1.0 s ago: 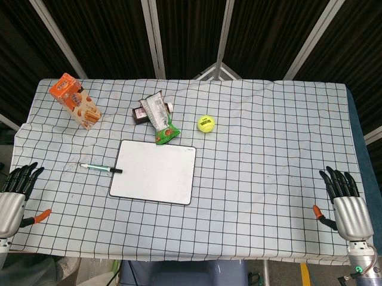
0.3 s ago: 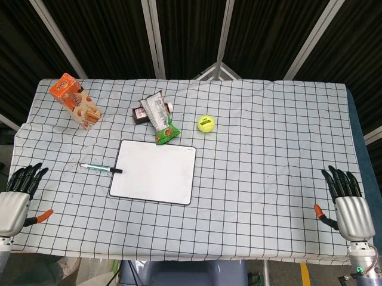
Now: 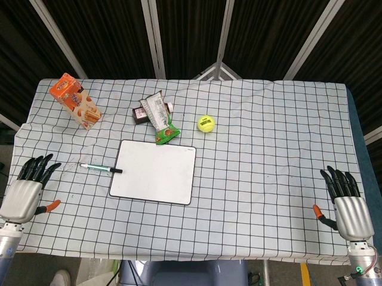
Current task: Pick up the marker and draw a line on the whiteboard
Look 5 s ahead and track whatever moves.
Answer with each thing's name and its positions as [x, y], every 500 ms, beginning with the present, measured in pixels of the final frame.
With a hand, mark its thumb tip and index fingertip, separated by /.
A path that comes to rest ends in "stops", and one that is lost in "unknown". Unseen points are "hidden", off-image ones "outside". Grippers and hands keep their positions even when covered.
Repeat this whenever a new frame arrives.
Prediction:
green marker with black cap: [101, 168] [101, 168] [101, 168] [101, 168] [102, 168] [105, 168] [124, 166] [150, 172] [163, 173] [163, 170] [162, 164]
left robot hand: [60, 201]/[61, 164] [82, 179]/[84, 163] [99, 173]/[103, 160] [102, 172]/[105, 161] [106, 172]/[109, 164] [110, 171]/[111, 166] [132, 170]/[131, 164] [159, 177]/[159, 172] [171, 178]/[171, 172] [172, 174]/[172, 169] [170, 168]/[170, 163]

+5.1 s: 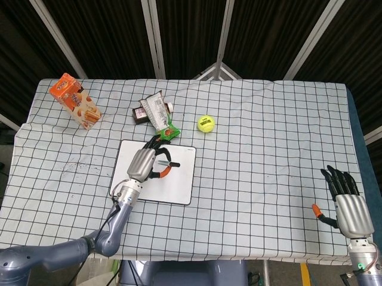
green marker with black cap: [162, 163] [165, 166] [168, 176] [168, 185] [161, 166] [164, 166] [167, 168] [165, 167] [145, 160] [127, 143] [109, 146]
left robot hand: [170, 166]/[170, 161] [174, 170]/[174, 165] [176, 181]/[176, 175] [176, 191]/[176, 185] [169, 171]/[169, 165] [171, 171]/[171, 166] [174, 173]/[174, 167] [173, 172]/[173, 167] [151, 164]/[152, 159] [135, 148]/[135, 143] [116, 152]/[116, 146]

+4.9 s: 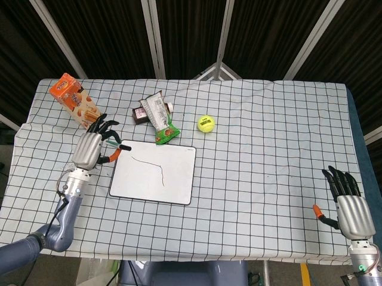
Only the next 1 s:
green marker with black cap: [112, 143] [97, 160] [110, 173]
left robot hand: [120, 149]/[119, 143] [101, 163]/[102, 158] [94, 178]/[97, 158]

